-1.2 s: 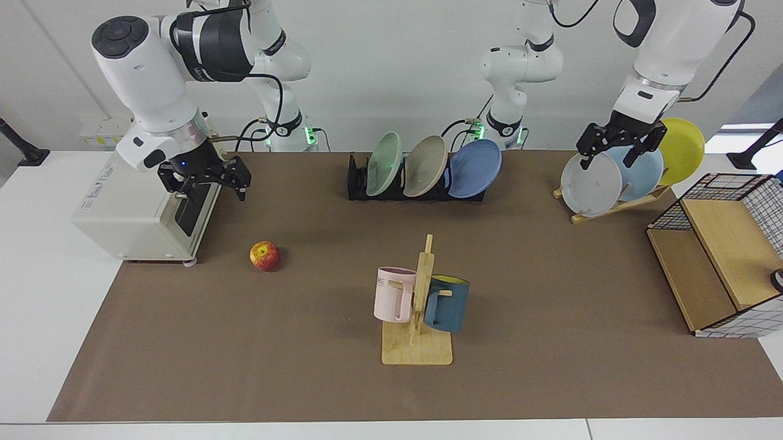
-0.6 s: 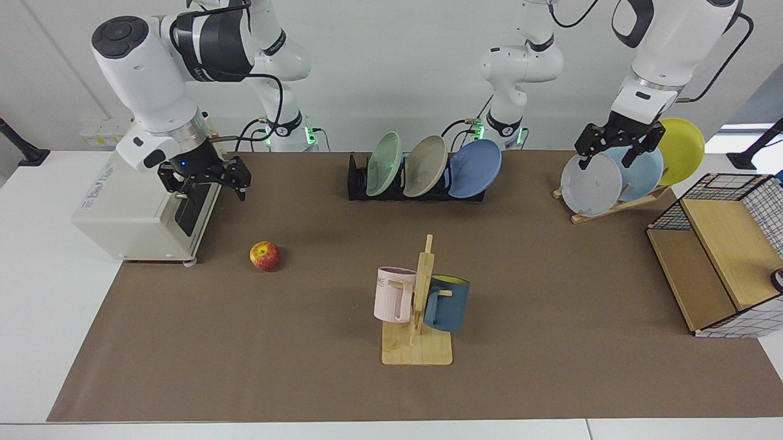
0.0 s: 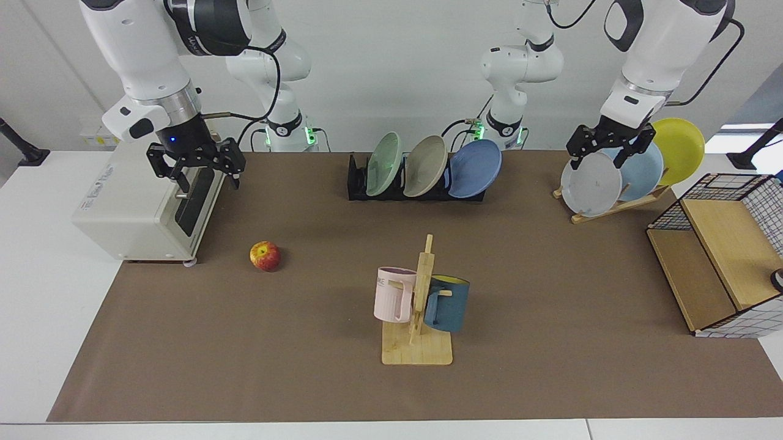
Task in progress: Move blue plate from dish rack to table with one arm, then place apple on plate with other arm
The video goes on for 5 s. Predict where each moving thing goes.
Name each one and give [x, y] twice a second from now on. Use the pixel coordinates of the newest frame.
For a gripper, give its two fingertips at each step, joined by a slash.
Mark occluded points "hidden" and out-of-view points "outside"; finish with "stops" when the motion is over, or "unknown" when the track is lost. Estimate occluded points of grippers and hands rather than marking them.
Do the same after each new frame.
blue plate: [472, 169] [472, 169] [472, 169] [472, 169] [473, 169] [473, 170] [477, 173] [498, 181] [491, 206] [446, 230] [417, 236]
red-yellow apple: [264, 255] [264, 255] [264, 255] [264, 255] [264, 255] [264, 255] [264, 255] [256, 241] [245, 222] [241, 213] [246, 213]
robot's left gripper: [575, 168]/[615, 166] [534, 159]/[575, 152] [499, 158]/[534, 149] [490, 170]/[523, 162] [493, 171]/[510, 168] [499, 170]/[503, 169] [502, 165]/[505, 165] [523, 156]/[525, 155] [537, 200]/[539, 200] [479, 221]/[481, 221] [442, 228]/[444, 228]
robot's right gripper: [190, 191]/[236, 188] [195, 191]/[240, 188] [225, 227]/[264, 223] [245, 252]/[281, 248] [250, 260]/[284, 256] [255, 260]/[282, 258] [256, 261]/[283, 259] [246, 250]/[275, 247] [230, 220]/[261, 218] stops

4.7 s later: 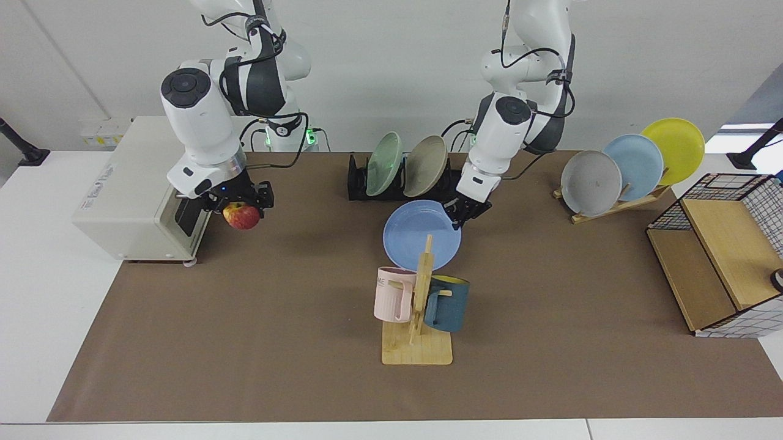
red-yellow apple: [242, 213] [248, 213] [253, 213] [263, 212] [309, 211] [372, 209] [397, 220] [406, 229] stops
robot's left gripper: [456, 229]/[458, 229] [441, 229]/[443, 229] [442, 231]/[443, 231] [434, 232]/[457, 229] [483, 231]/[514, 223] [563, 187]/[601, 182] [593, 153]/[634, 151] [586, 155]/[627, 154] [585, 156]/[625, 155] [580, 158]/[621, 157] [579, 158]/[620, 158]
robot's right gripper: [231, 219]/[262, 217] [236, 219]/[267, 216] [242, 219]/[273, 216] [248, 218]/[278, 215] [295, 218]/[324, 215] [363, 212]/[390, 213] [393, 227]/[418, 230] [393, 229]/[422, 233] [361, 223]/[397, 227] [256, 226]/[298, 222] [211, 210]/[253, 208]

